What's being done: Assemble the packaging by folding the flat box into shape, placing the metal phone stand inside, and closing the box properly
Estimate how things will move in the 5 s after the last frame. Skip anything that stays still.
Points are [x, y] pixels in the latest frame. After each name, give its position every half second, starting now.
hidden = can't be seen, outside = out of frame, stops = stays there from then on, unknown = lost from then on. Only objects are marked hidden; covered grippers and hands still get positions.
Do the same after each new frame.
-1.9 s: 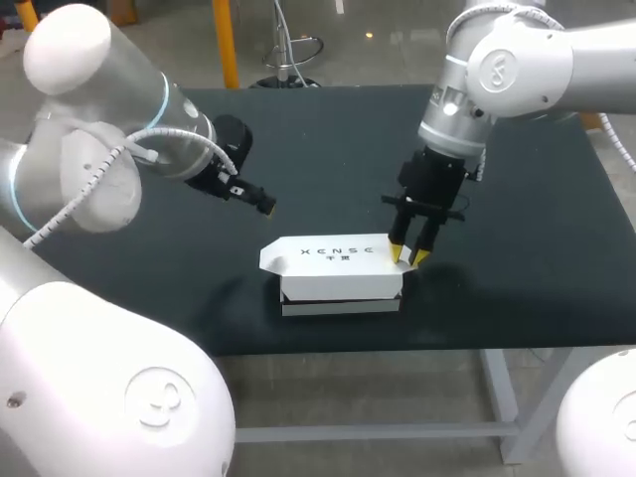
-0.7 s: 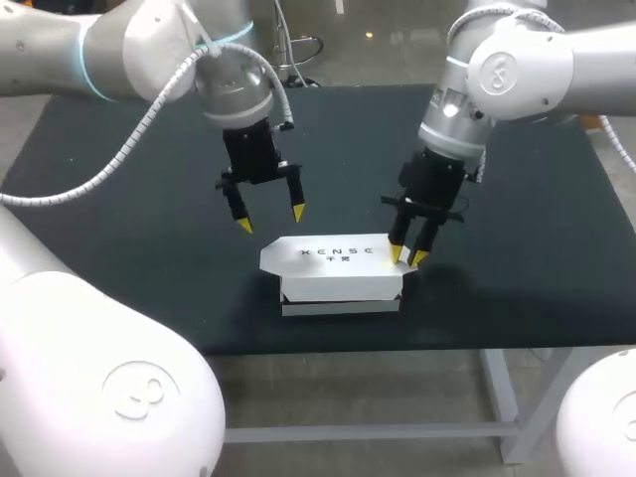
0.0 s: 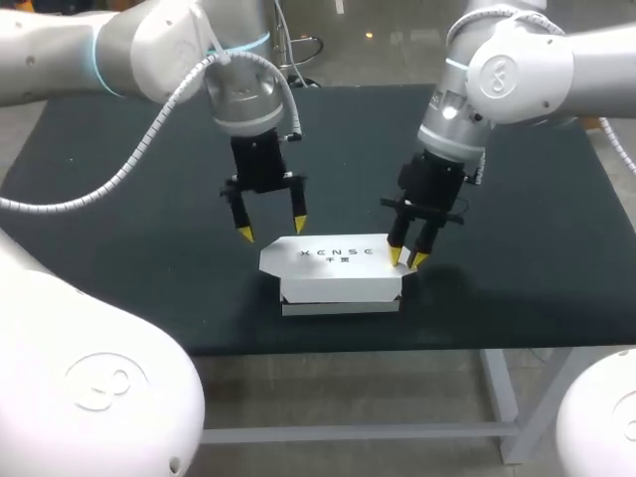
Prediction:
robot's left gripper: [272, 228] [273, 239] [276, 251] [279, 258] [282, 262] [284, 266] [282, 268] [281, 273] stops

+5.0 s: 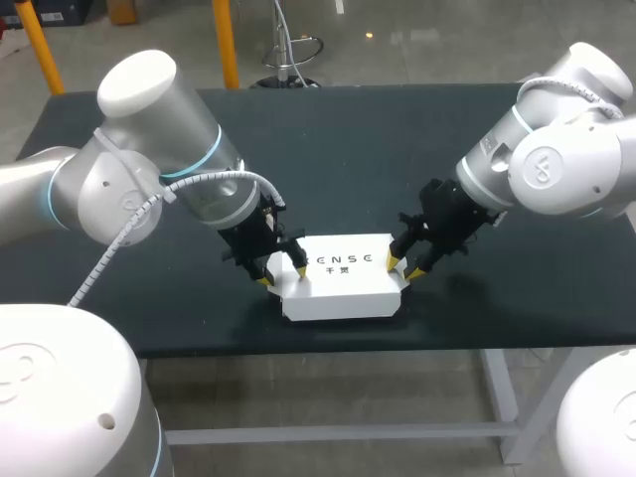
robot's right gripper: [403, 269] [403, 269] [403, 269] [403, 269] [402, 271] [403, 273] [401, 272] [399, 269] [398, 267] [398, 260] [398, 256]

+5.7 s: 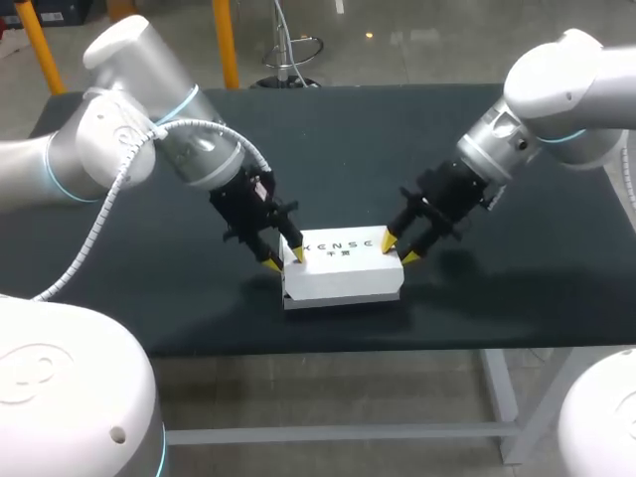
robot's left gripper: [288, 258] [288, 255] [289, 250] [290, 246] [291, 242] [291, 237] [290, 235] [288, 232] [287, 228] [287, 224] [287, 220]
robot's right gripper: [396, 253] [396, 249] [396, 247] [397, 244] [397, 242] [397, 237] [395, 233] [393, 229] [392, 226] [389, 224] [388, 222]

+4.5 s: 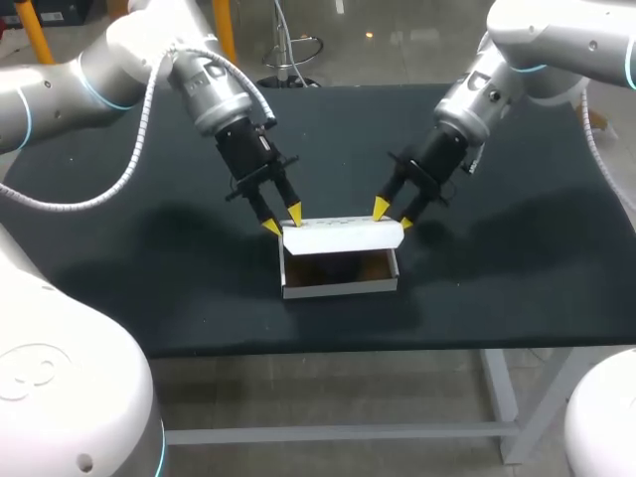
robot's left gripper: [287, 224] [287, 220] [286, 219] [282, 220] [280, 220] [280, 221] [278, 226] [279, 232] [279, 238] [279, 237] [273, 233]
robot's right gripper: [389, 224] [388, 222] [387, 221] [385, 222] [385, 222] [384, 223] [384, 224] [384, 228] [384, 230] [384, 234] [383, 235]

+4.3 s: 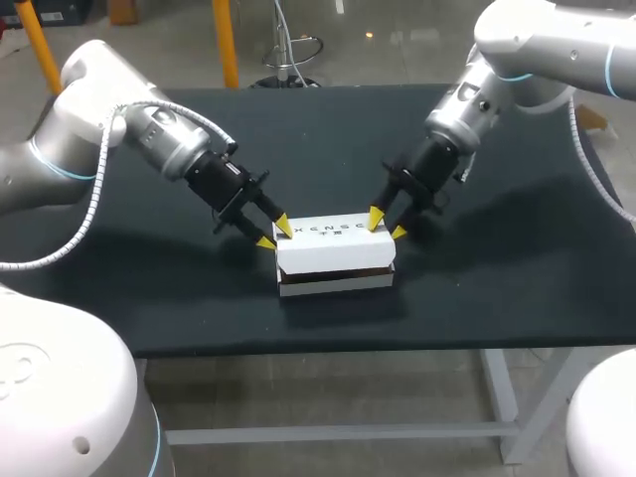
robot's left gripper: [279, 238] [277, 236] [265, 226] [280, 205] [286, 206] [290, 205] [294, 221] [290, 233] [306, 246] [311, 254] [310, 251]

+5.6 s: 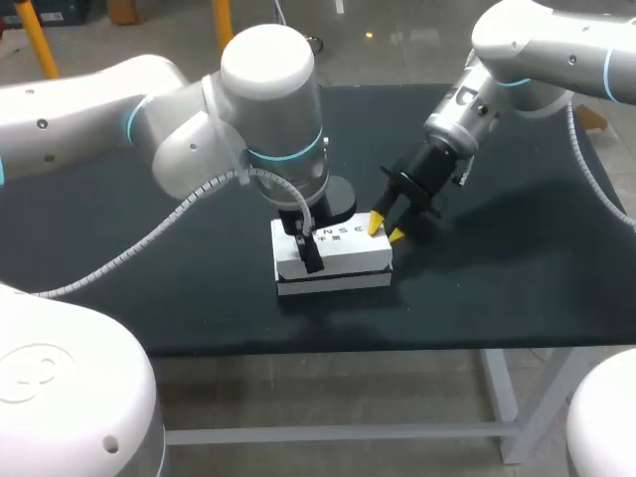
robot's left gripper: [309, 246] [311, 244] [312, 250] [313, 254] [313, 258] [312, 258] [313, 259] [313, 260] [312, 261] [301, 247] [288, 252]
robot's right gripper: [383, 236] [383, 236] [383, 236] [386, 239] [391, 241] [391, 239] [384, 248] stops

